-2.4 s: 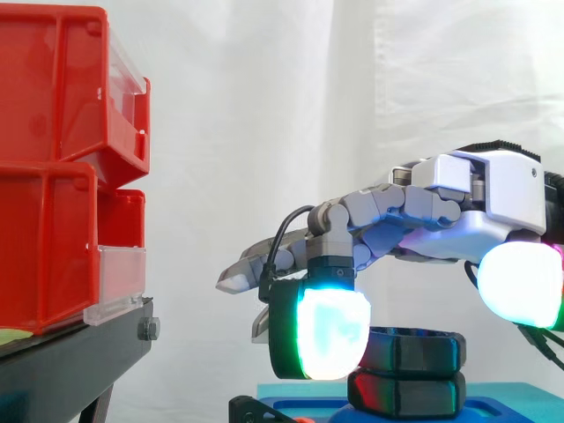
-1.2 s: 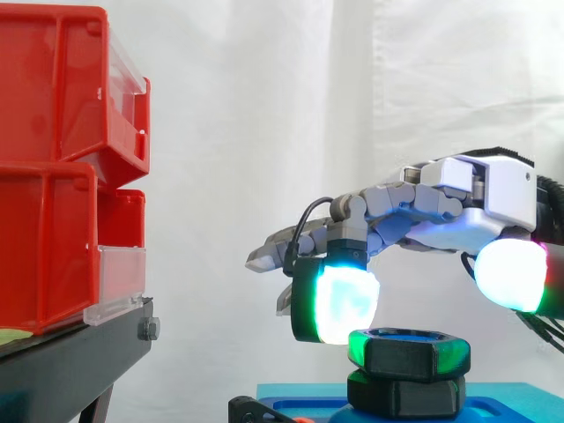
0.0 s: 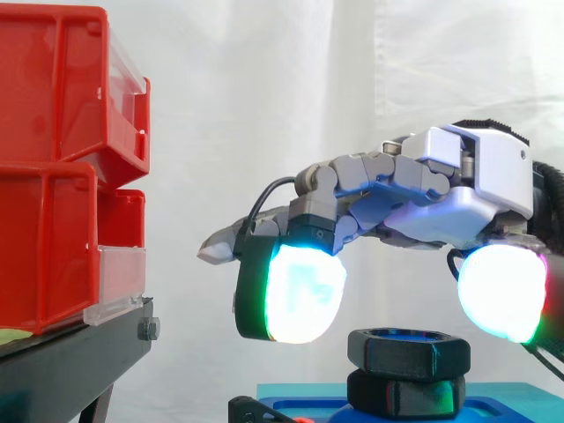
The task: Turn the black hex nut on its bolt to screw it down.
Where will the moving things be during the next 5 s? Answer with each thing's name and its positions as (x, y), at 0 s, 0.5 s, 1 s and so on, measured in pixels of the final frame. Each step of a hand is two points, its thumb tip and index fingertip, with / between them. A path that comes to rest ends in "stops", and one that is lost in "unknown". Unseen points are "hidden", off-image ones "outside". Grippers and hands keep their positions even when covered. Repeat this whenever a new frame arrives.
five-fingered robot hand: (492, 323)/(303, 330) (494, 354)/(312, 350) (493, 373)/(319, 360) (490, 385)/(324, 365) (487, 396)/(329, 369) (488, 404)/(331, 372) (489, 410)/(334, 374) (489, 393)/(324, 354) (488, 340)/(295, 300) (497, 313)/(315, 276) (523, 325)/(407, 296)

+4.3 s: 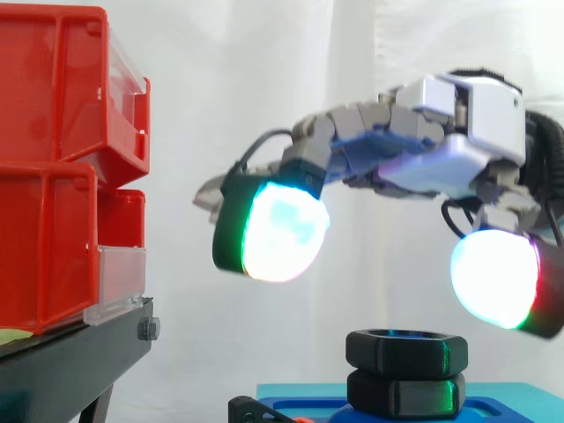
five-fingered robot hand: (486, 308)/(279, 268) (512, 320)/(370, 288) (538, 332)/(462, 308) (562, 344)/(553, 328) (562, 160)/(483, 246) (553, 48)/(420, 185) (533, 32)/(400, 162) (525, 28)/(400, 162) stops

